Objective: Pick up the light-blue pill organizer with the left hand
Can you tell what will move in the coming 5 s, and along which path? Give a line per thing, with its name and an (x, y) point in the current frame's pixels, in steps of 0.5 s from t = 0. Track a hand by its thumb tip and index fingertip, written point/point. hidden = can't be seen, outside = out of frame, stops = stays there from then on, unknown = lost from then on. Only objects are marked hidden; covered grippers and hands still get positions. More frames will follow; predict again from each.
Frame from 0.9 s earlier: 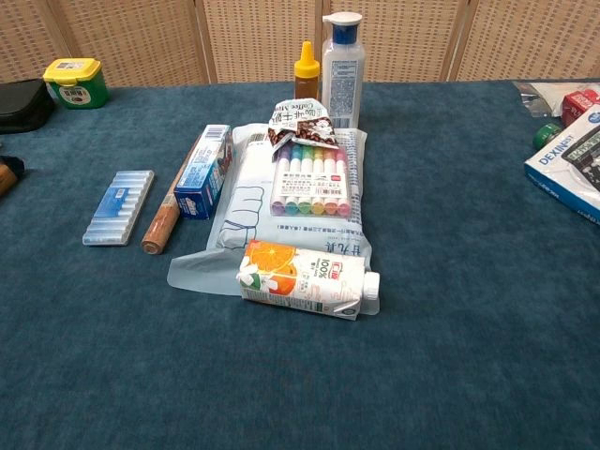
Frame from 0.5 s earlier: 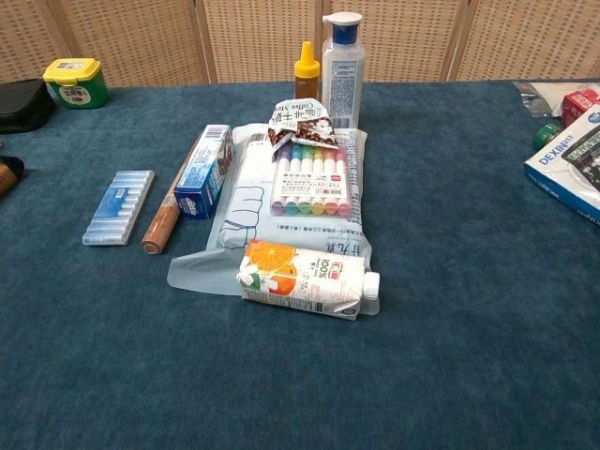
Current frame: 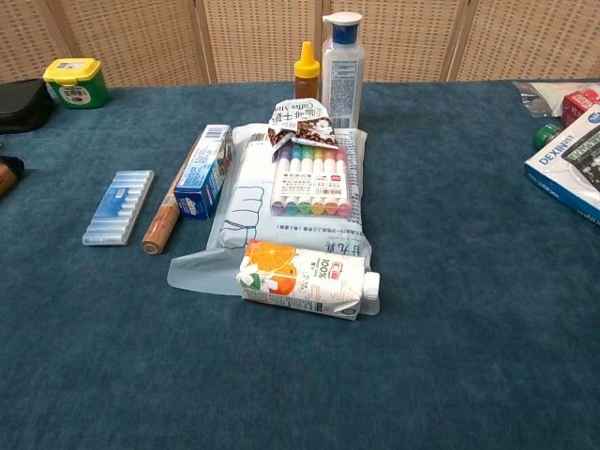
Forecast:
light-blue pill organizer: (119, 207) (119, 207) (119, 207) (119, 206) (118, 206) (110, 203) (102, 198) (102, 198) (102, 198) (101, 200) (81, 182)
left robot hand: outside (0, 228)/(74, 157) (68, 266)/(130, 193) (89, 275)/(146, 208) (90, 281)/(147, 216) (65, 272)/(118, 206) (11, 221)/(50, 148) (38, 216)/(69, 140) (73, 220)/(94, 152) (95, 216)/(108, 176) (79, 196)/(88, 161)

